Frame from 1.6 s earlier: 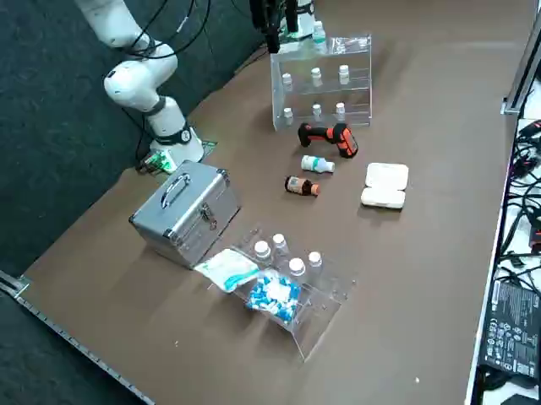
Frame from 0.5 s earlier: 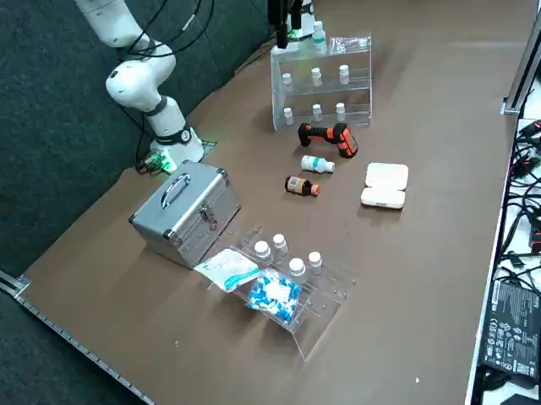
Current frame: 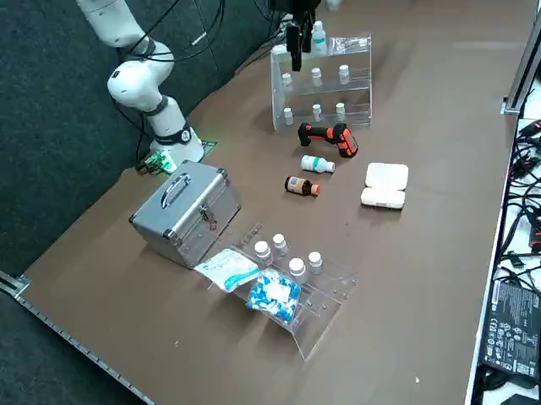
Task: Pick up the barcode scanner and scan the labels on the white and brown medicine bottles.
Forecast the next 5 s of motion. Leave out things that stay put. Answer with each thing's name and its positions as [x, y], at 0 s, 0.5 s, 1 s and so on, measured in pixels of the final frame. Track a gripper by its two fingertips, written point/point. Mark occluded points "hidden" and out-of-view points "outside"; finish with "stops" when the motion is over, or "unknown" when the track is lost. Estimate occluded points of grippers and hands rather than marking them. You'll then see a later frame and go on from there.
orange and black barcode scanner: [330, 138] [330, 138] [330, 138] [330, 138] [330, 138] [330, 138] [330, 138] [330, 138] [330, 138] [332, 130] [332, 122]
gripper: [296, 71]/[306, 54] [303, 95]/[310, 79] [307, 107]/[316, 91] [314, 120]/[324, 104] [315, 130]/[325, 115] [315, 134]/[325, 119] [315, 137]/[326, 122] [315, 142]/[327, 127] [318, 143]/[326, 133] [321, 141]/[326, 134] [321, 124]/[327, 118]

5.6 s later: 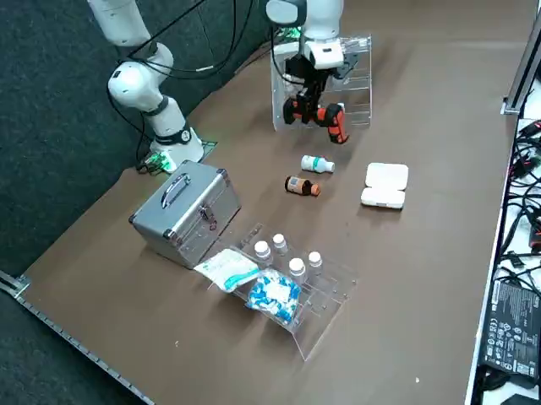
orange and black barcode scanner: [318, 118] [304, 126] [291, 133] [283, 139] [275, 146] [272, 151] [276, 155] [285, 152] [304, 135] [323, 119] [332, 122]
gripper: [303, 124]/[309, 117] [286, 131]/[292, 124] [281, 135]/[287, 128] [273, 136]/[278, 128] [261, 149]/[267, 139] [261, 158]/[266, 148] [262, 166]/[267, 156] [273, 156]/[277, 146] [292, 132]/[295, 123] [315, 119]/[318, 111] [321, 128]/[324, 120]

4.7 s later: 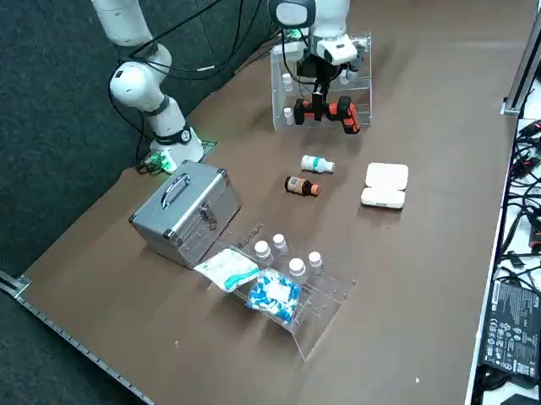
orange and black barcode scanner: [330, 113] [333, 126] [333, 131] [332, 137] [334, 141] stops
gripper: [318, 120]/[321, 112] [322, 132]/[325, 125] [321, 139]/[324, 131] [322, 142]/[326, 135] [323, 147]/[327, 140] [323, 147]/[327, 140] [325, 146]/[329, 139] [329, 140]/[338, 124] [331, 124]/[341, 106] [322, 109]/[332, 90] [314, 98]/[326, 78]

